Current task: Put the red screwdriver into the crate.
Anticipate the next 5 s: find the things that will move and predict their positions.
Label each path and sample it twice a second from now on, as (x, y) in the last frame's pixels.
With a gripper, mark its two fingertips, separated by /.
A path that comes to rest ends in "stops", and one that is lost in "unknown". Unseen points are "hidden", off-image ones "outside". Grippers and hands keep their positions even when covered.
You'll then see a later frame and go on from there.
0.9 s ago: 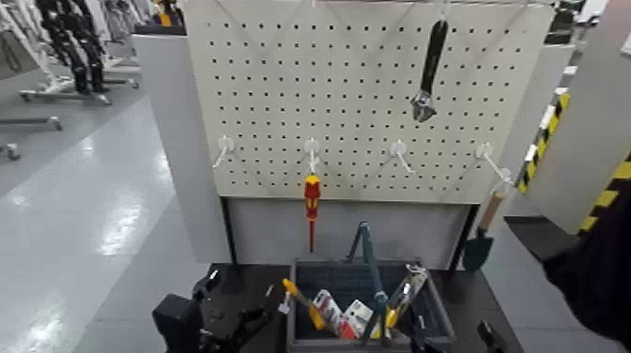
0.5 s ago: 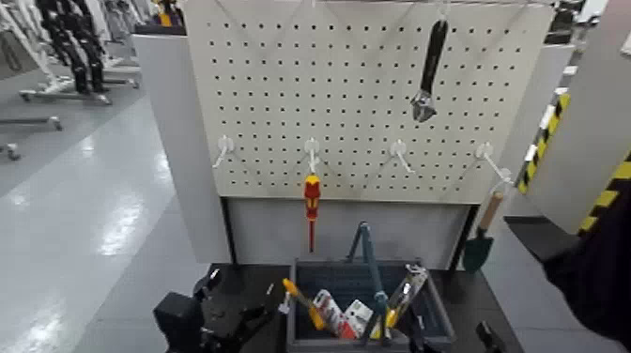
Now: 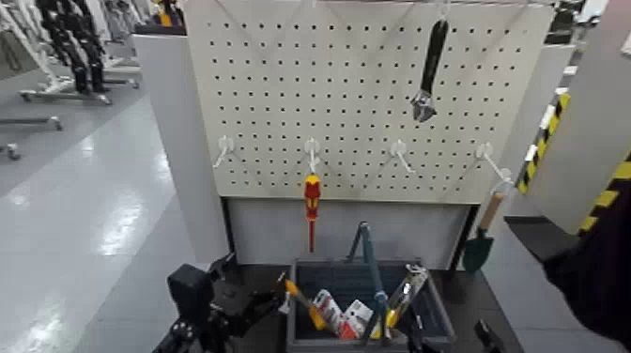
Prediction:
red and yellow screwdriver: (312, 209) (312, 209) (312, 209) (312, 209) (312, 209) (312, 209) (312, 209) (312, 211) (314, 212) (315, 220) (321, 247)
robot's left gripper: (235, 262)/(284, 280) (249, 232)/(295, 252) (264, 215)/(305, 238) (279, 205)/(315, 230) (293, 192)/(325, 219) (308, 191)/(333, 212) (319, 200)/(326, 205) (320, 201)/(323, 204) (323, 200)/(326, 203) (322, 211)/(326, 213) (331, 236)/(335, 237)
robot's right gripper: (415, 325)/(478, 327) (414, 325)/(477, 326) (411, 323)/(474, 324) (410, 320)/(472, 321) stops

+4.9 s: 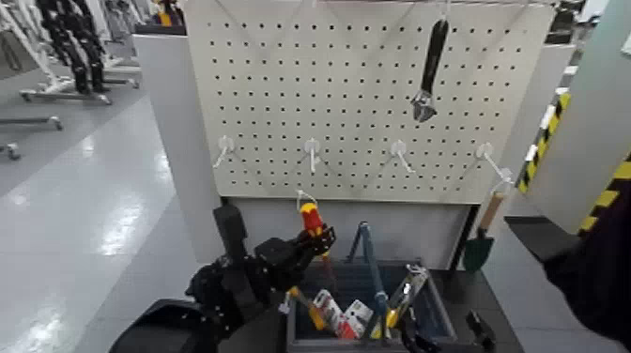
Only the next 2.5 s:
red and yellow screwdriver: (318, 241) (330, 270) (338, 292) (345, 313) (348, 323) (348, 323)
robot's left gripper: (328, 231)/(331, 233) (338, 260)/(341, 261) (336, 270)/(351, 271) (320, 249)/(354, 258) (283, 207)/(328, 224) (236, 228)/(287, 242)

